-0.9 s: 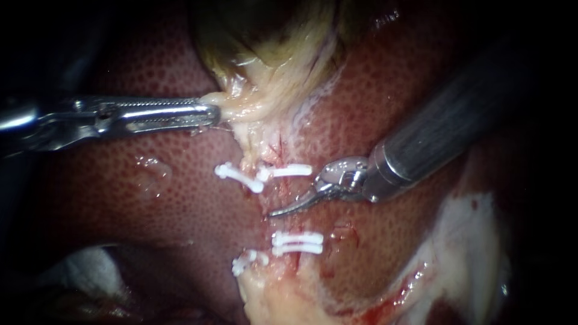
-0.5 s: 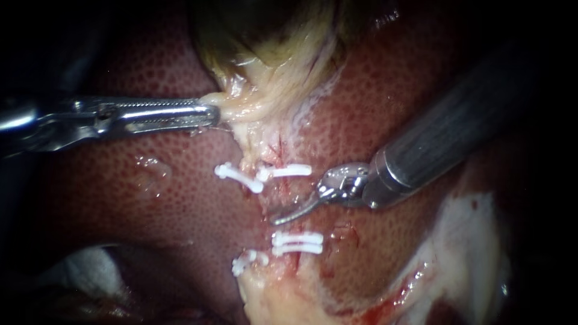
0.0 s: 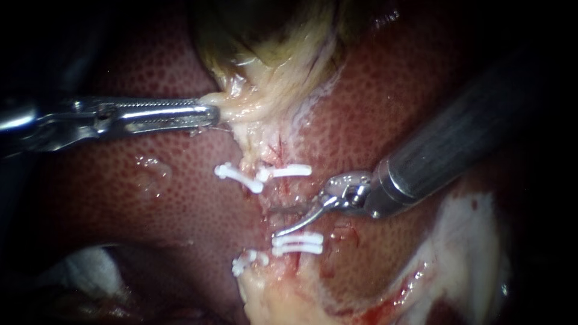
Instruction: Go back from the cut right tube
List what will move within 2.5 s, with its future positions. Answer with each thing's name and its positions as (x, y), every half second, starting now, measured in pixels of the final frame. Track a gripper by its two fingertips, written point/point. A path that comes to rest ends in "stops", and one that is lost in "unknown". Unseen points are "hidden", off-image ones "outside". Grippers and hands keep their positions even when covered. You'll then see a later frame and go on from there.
green gallbladder: (266, 60) (266, 60) (266, 60) (267, 60) (272, 63) (281, 64)
left gripper: (219, 115)/(217, 110) (219, 115)/(217, 110) (218, 116)/(216, 111) (224, 119)/(222, 114) (247, 130)/(245, 125) (275, 135)/(272, 129)
right gripper: (273, 236)/(269, 210) (303, 242)/(297, 216) (336, 230)/(330, 194) (343, 222)/(339, 176) (354, 218)/(349, 174) (357, 217)/(352, 172)

